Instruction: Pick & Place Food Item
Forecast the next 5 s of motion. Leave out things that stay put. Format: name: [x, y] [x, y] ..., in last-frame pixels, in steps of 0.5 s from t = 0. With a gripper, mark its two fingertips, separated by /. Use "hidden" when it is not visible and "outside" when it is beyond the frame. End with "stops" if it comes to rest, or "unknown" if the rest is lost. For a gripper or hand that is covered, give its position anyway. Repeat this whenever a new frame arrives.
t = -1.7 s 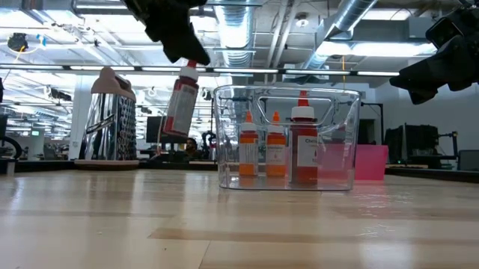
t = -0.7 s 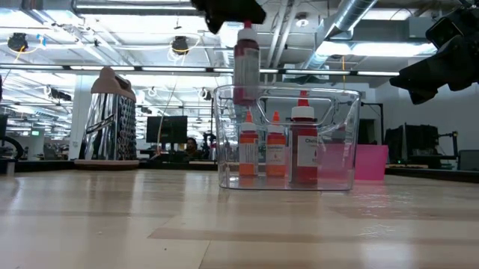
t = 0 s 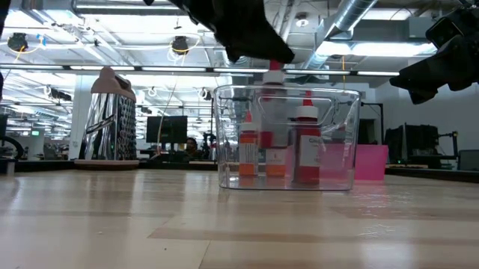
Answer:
large red food coloring bottle with barcode label: [274, 105] [272, 123] [271, 138] stops
robot's left gripper: [292, 57]/[292, 57] [294, 78]/[294, 78] [289, 93]/[289, 93] [289, 93]/[290, 92] [290, 80]/[292, 77] [213, 30]/[207, 16] outside outside outside stops

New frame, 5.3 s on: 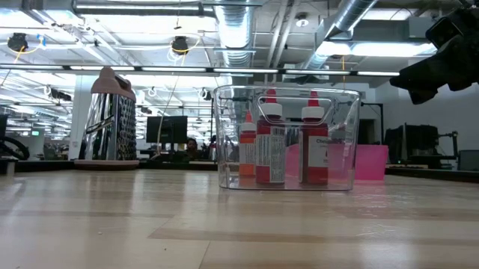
red food coloring bottle with white label: hidden hidden [93, 105] [174, 82] [231, 74] [258, 73] [251, 95] [239, 116] [241, 122] [241, 133] [239, 137]
robot's left gripper: outside outside [56, 62]/[52, 60] [173, 55]/[172, 54] [230, 45]/[229, 44] [245, 45]/[244, 44] [248, 55]/[248, 54] [236, 81]/[235, 81] [240, 88]/[239, 87] [242, 97]/[241, 96] [239, 102]/[238, 101]

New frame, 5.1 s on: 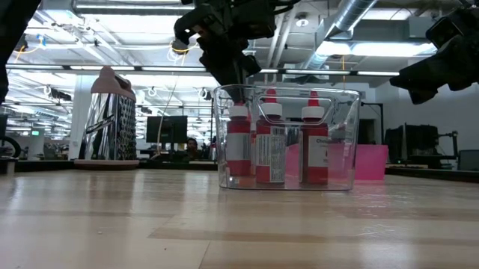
robot's left gripper: [239, 102]/[238, 101] [238, 102]/[237, 101] [243, 100]/[238, 96] [219, 33]/[216, 28] [188, 37]/[186, 31] [152, 42]/[150, 36] [127, 51]/[124, 46] [125, 66]/[121, 62] stops

